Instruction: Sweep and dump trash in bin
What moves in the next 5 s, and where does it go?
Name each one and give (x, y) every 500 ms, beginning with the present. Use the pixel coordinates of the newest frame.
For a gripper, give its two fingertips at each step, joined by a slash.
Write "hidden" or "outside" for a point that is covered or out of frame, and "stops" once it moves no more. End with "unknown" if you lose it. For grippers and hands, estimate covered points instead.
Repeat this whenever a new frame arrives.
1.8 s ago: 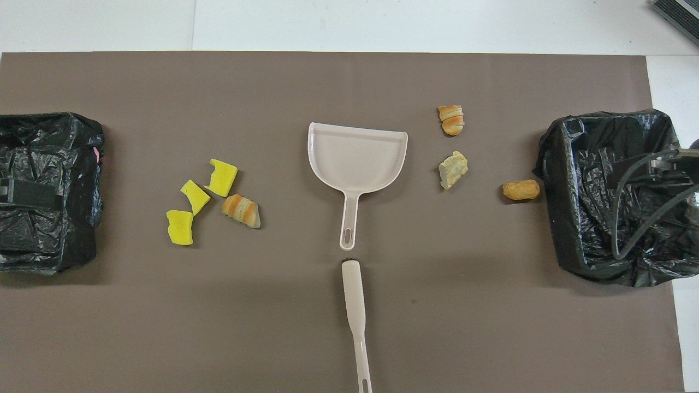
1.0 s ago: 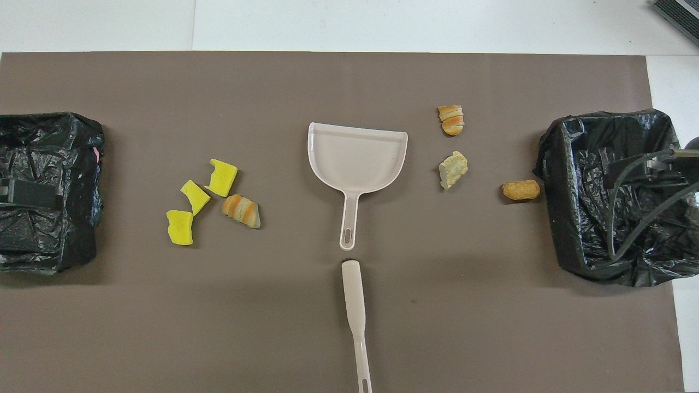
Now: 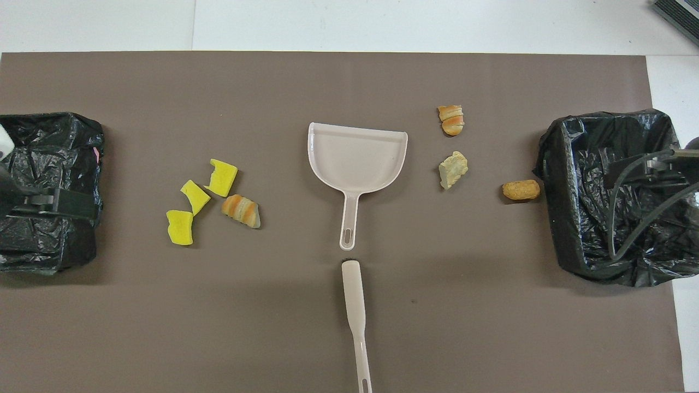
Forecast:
beige hand brush: (356, 325) (356, 325) (356, 325) (356, 325) (356, 325) (357, 327) (338, 329) (277, 313) (186, 259) (135, 217) (144, 222)
robot's left gripper: (89, 210)/(23, 209) (229, 246)/(170, 245) (318, 312)/(266, 309) (366, 345)/(322, 343) (381, 351)/(339, 348) (376, 350)/(346, 348) (350, 353)/(338, 353) (286, 355)/(272, 354) (193, 284)/(178, 284) (128, 237)/(114, 239) (149, 244)/(137, 246)
robot's right gripper: (664, 187)/(607, 182) (664, 187)/(607, 182) (664, 187)/(607, 182) (664, 187)/(607, 182) (664, 187)/(607, 182) (664, 187)/(607, 182) (664, 187)/(607, 182) (630, 188)/(574, 188) (500, 202)/(450, 202) (381, 212)/(336, 210) (373, 210)/(333, 210)

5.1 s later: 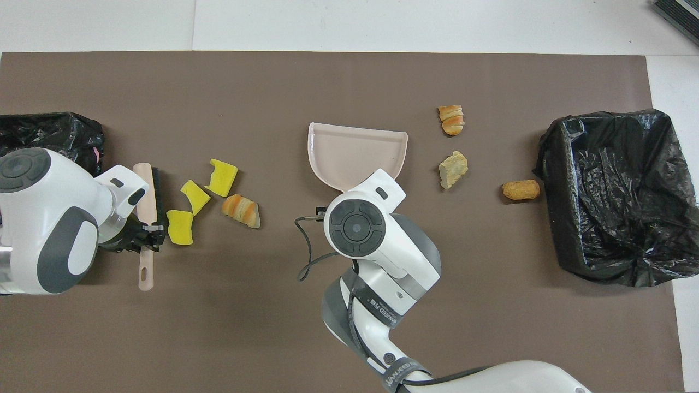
beige dustpan: (356, 167) (352, 169) (367, 154) (382, 163) (389, 178) (363, 203) (340, 210) (334, 212) (353, 210) (362, 206) (354, 203)
beige hand brush: (146, 224) (188, 228) (177, 207) (165, 207) (159, 213) (193, 231) (247, 243) (276, 248) (217, 213) (215, 202) (264, 225)
notched yellow sponge piece: (222, 177) (226, 176) (226, 176) (226, 176) (226, 176) (232, 174) (251, 171) (266, 171) (266, 171) (266, 171) (300, 187)
small yellow-green sponge piece: (194, 196) (215, 202) (220, 202) (220, 202) (220, 202) (233, 203) (277, 202) (312, 197) (330, 192) (340, 189) (331, 185)
wide yellow-green sponge piece: (179, 227) (215, 230) (212, 225) (212, 225) (212, 225) (228, 225) (289, 230) (339, 232) (357, 230) (365, 227) (356, 223)
large striped bread piece: (241, 211) (247, 211) (252, 211) (252, 211) (252, 211) (265, 210) (306, 205) (336, 201) (353, 198) (362, 195) (354, 192)
robot's left gripper: (153, 245)/(141, 247) (193, 249)/(181, 251) (170, 218)/(158, 221) (145, 218)/(132, 220) (164, 236)/(152, 237) (190, 251)/(178, 252) (253, 263)/(242, 264) (288, 271)/(277, 271) (218, 236)/(205, 236) (208, 222)/(197, 220) (258, 246)/(247, 243)
robot's right gripper: (372, 211)/(333, 211) (357, 220)/(343, 220) (395, 194)/(380, 198) (447, 167)/(436, 178) (451, 183)/(448, 198) (414, 197)/(415, 211) (391, 198)/(393, 212) (391, 199)/(392, 212) (409, 196)/(410, 211) (419, 195)/(419, 210) (411, 191)/(412, 205)

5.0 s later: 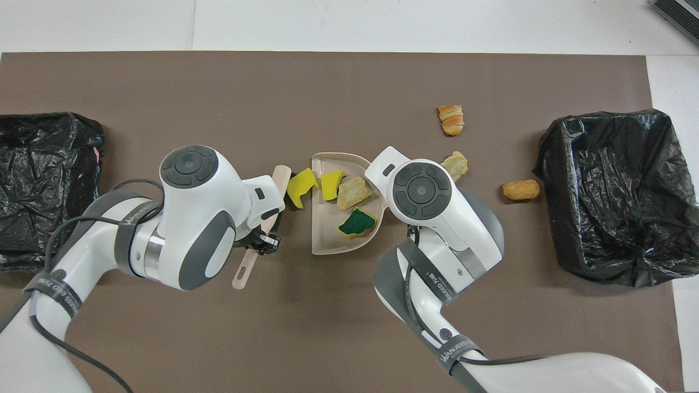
beige dustpan: (354, 203) (340, 196) (348, 187) (416, 167) (496, 153) (606, 159) (691, 188) (698, 200) (698, 191) (698, 177) (665, 173)
beige hand brush: (264, 225) (287, 239) (251, 265) (271, 286) (279, 283) (283, 267) (330, 308) (338, 323) stops
notched yellow sponge piece: (300, 187) (315, 175) (320, 175) (385, 156) (462, 143) (567, 150) (631, 177) (593, 181) (587, 172) (587, 166) (587, 166)
small yellow-green sponge piece: (331, 184) (340, 165) (348, 155) (413, 134) (489, 119) (593, 122) (668, 150) (610, 197) stops
wide yellow-green sponge piece: (356, 223) (341, 217) (349, 209) (417, 191) (497, 178) (607, 184) (684, 211) (682, 219) (686, 213) (669, 200) (643, 190)
large striped bread piece: (354, 192) (344, 189) (353, 179) (420, 158) (499, 143) (609, 146) (678, 175) (623, 180) (615, 171) (614, 165) (614, 165)
robot's left gripper: (258, 246)/(248, 243) (289, 263)/(277, 261) (258, 282)/(245, 285) (281, 318)/(268, 322) (301, 305)/(289, 310) (292, 286)/(279, 289) (343, 334)/(331, 335) (348, 344)/(337, 345) (345, 342)/(324, 341) (339, 302)/(297, 307) (262, 227)/(220, 237)
robot's right gripper: (411, 191)/(412, 205) (397, 187)/(397, 200) (408, 180)/(408, 194) (468, 162)/(467, 176) (566, 138)/(566, 154) (696, 142)/(696, 160) outside outside outside outside outside

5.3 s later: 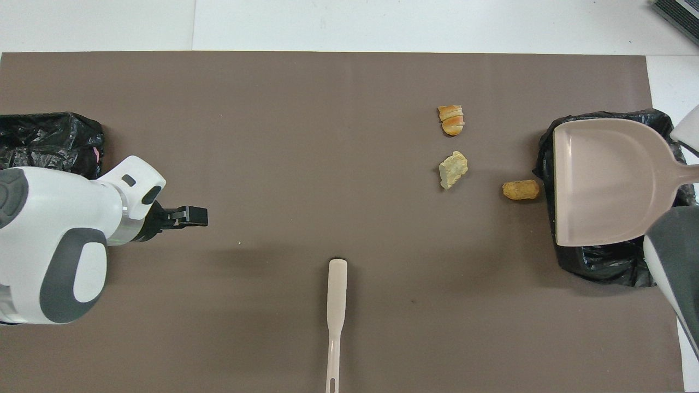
beige dustpan: (619, 180) (505, 167) (411, 148) (351, 143) (342, 140) stops
robot's left gripper: (205, 218)/(163, 225) (116, 214)/(63, 216) (72, 214)/(8, 214) (73, 207)/(9, 207) (70, 201)/(5, 201) (67, 200)/(2, 203) (64, 200)/outside (62, 199)/outside (62, 199)/outside (62, 199)/outside (77, 197)/(12, 198)
robot's right gripper: outside (585, 192)/(577, 207) (453, 203)/(439, 210) (363, 200)/(349, 201) (357, 187)/(332, 188) (382, 181)/(337, 181) (391, 200)/(343, 195) (361, 266)/(315, 259) (356, 330)/(313, 323) (354, 348)/(319, 342) (344, 355)/(321, 350)

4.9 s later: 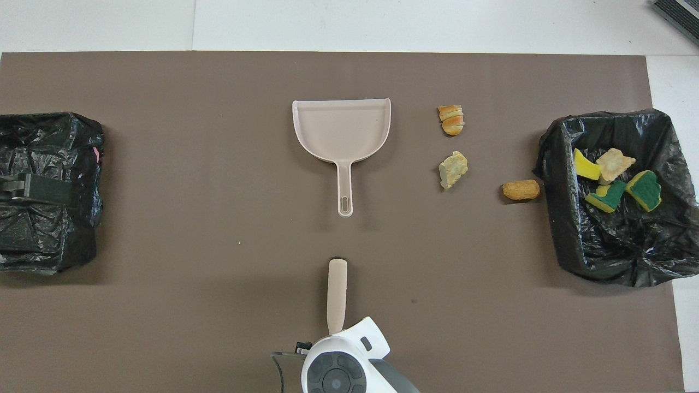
beige dustpan: (342, 140) (342, 140) (342, 140) (342, 140) (342, 140) (343, 132) (326, 129) (274, 159) (273, 200) (289, 214) (294, 221)
beige hand brush: (335, 325) (338, 326) (358, 316) (425, 288) (509, 252) (553, 225) (527, 214) (474, 209) (497, 189) (510, 157) (494, 141)
golden-brown nugget: (521, 190) (521, 190) (521, 190) (521, 190) (521, 190) (521, 190) (503, 190) (449, 190) (443, 190) stops
robot's left gripper: (70, 199)/(4, 202) (193, 147)/(136, 143) (313, 126)/(267, 125) (354, 157)/(313, 155) (366, 191)/(327, 188) (348, 198)/(334, 197) (301, 177)/(288, 171) (208, 192)/(201, 179) (188, 215)/(188, 200) (221, 239)/(217, 225) (228, 258)/(222, 244)
robot's right gripper: (346, 355)/(320, 349) (338, 355)/(326, 353) (346, 346)/(335, 343) (434, 313)/(421, 310) (528, 268)/(515, 266) (561, 246)/(548, 246) (540, 237)/(528, 238) (480, 238)/(468, 238) (506, 216)/(493, 218) (526, 170)/(516, 176) (517, 142)/(508, 149)

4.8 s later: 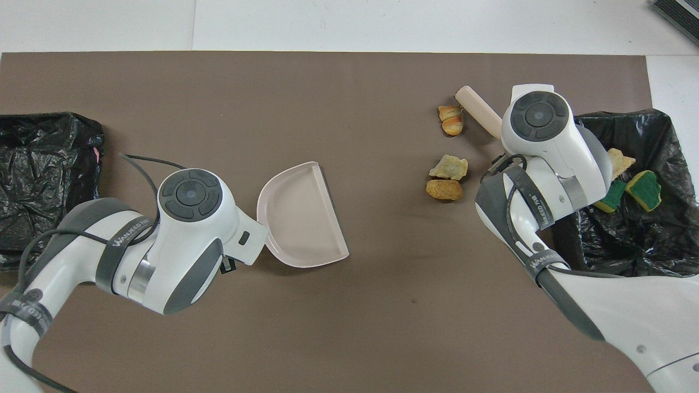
beige dustpan: (293, 219) (296, 224) (297, 223) (299, 222) (304, 221) (306, 222) (306, 224) (305, 223) (302, 224) (295, 224) (292, 223)
beige hand brush: (507, 135) (478, 149) (447, 172) (487, 168) (498, 208) (462, 221) (414, 230) (386, 232) (377, 224) (367, 223) (332, 238)
small striped croissant piece: (451, 120) (433, 138) (392, 179) (391, 180) (391, 180) (391, 180) (362, 179) (346, 178) (338, 177) (320, 190) (296, 207)
pale yellow bread chunk: (449, 167) (449, 167) (433, 187) (433, 186) (433, 186) (428, 182) (383, 195) (334, 215) (293, 234) (287, 235) (281, 234)
golden-brown nugget: (443, 190) (443, 190) hidden (441, 206) (441, 206) (429, 205) (387, 219) (345, 235) (311, 248) stops
robot's left gripper: (224, 250)/(220, 236) (231, 263)/(225, 250) (231, 265)/(225, 252) (233, 262)/(227, 249) (240, 258)/(234, 245) (242, 262)/(236, 249) (242, 264)/(236, 251) (243, 265)/(237, 252) (241, 267)/(235, 255) (238, 274)/(230, 263) (238, 274)/(230, 263)
robot's right gripper: (523, 146)/(514, 153) (494, 154)/(488, 163) (454, 178)/(449, 188) (509, 173)/(502, 181) (519, 227)/(507, 230) (466, 245)/(455, 245) (427, 246)/(417, 249) (366, 282)/(356, 287) (399, 247)/(388, 252) (404, 207)/(395, 213) (356, 240)/(348, 249)

